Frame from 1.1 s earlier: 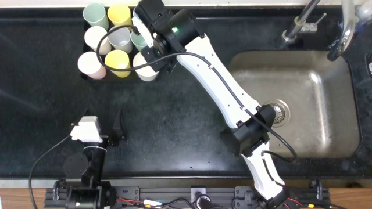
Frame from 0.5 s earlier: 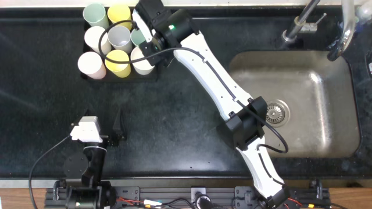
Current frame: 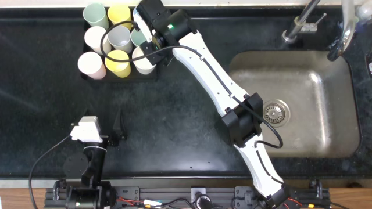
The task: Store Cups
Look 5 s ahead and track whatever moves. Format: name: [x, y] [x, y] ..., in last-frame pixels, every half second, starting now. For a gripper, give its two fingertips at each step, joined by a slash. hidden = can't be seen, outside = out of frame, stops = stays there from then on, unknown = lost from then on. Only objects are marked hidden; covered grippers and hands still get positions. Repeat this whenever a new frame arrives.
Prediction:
white cup: [144, 60] [146, 62] [146, 62] [145, 65] stops
right gripper: [152, 60]/[155, 62] [154, 62]/[157, 63] [153, 62]/[157, 63] [151, 64]/[155, 66] [151, 63]/[157, 65] [150, 62]/[158, 64] [149, 62]/[159, 63] [214, 58]/[243, 72] [249, 74]/[284, 78] [255, 94]/[290, 90] [254, 101]/[291, 97]

